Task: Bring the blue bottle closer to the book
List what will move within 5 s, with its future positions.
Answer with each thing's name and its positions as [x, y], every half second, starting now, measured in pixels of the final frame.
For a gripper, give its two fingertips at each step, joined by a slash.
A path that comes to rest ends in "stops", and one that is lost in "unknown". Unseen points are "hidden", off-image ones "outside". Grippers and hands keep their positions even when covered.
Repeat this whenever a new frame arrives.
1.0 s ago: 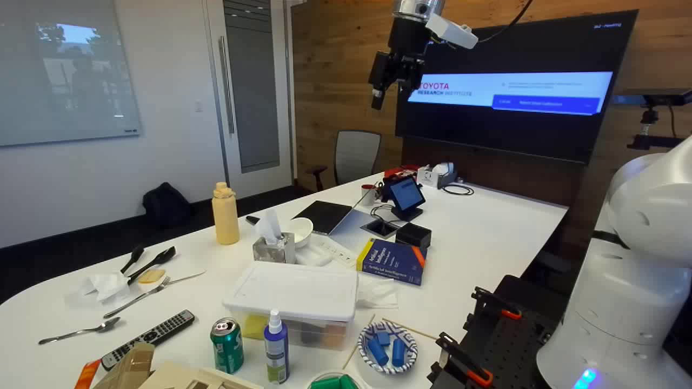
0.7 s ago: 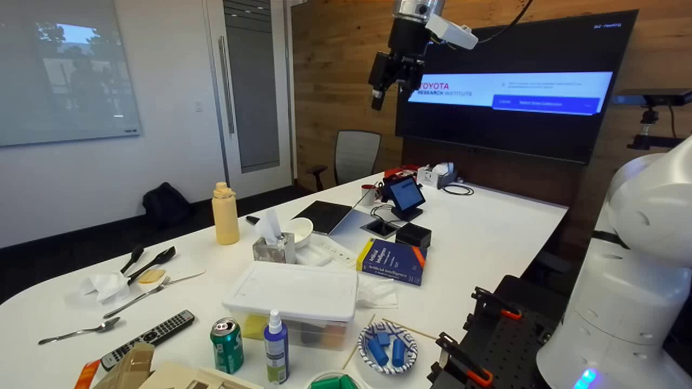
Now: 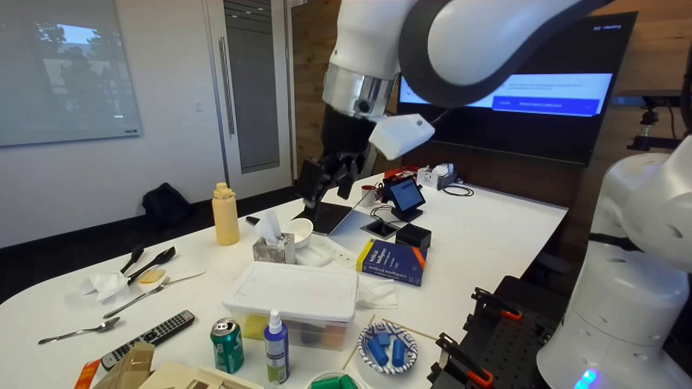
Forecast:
blue spray bottle: [277, 349] [277, 349] [277, 349] [277, 349] [277, 349] [277, 349] [277, 349] [275, 346] [273, 343] [270, 340] [302, 274]
gripper: [341, 193]/[311, 210] [316, 288]/[284, 328] [294, 301]/[262, 333] [278, 318]/[243, 347] [285, 308]/[249, 332] [290, 314]/[254, 337] [292, 312]/[257, 334] [286, 324]/[265, 338] [281, 324]/[270, 331] [276, 318]/[264, 325] [286, 256]/[274, 261]

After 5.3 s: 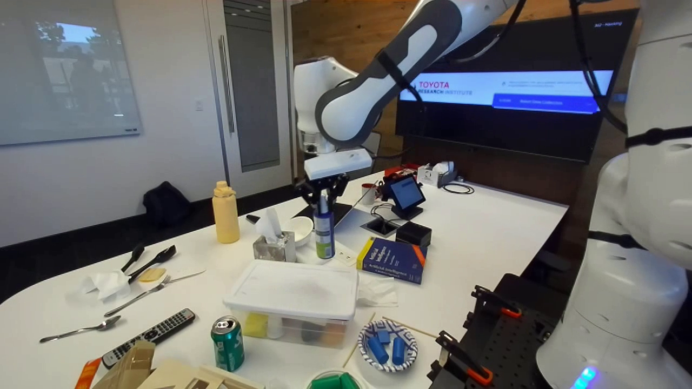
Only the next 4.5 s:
blue spray bottle: [324, 227] [376, 224] [417, 225] [424, 232] [432, 238] [440, 242] [441, 246] stops
gripper: [327, 213]/[317, 216] [389, 199]/[380, 201] [421, 216]/[412, 217] [431, 227]/[422, 228] [438, 225]/[430, 225] [451, 228]/[442, 228] [447, 232]/[439, 231] [450, 231]/[430, 230] [433, 227]/[408, 227] [401, 223]/[377, 229]

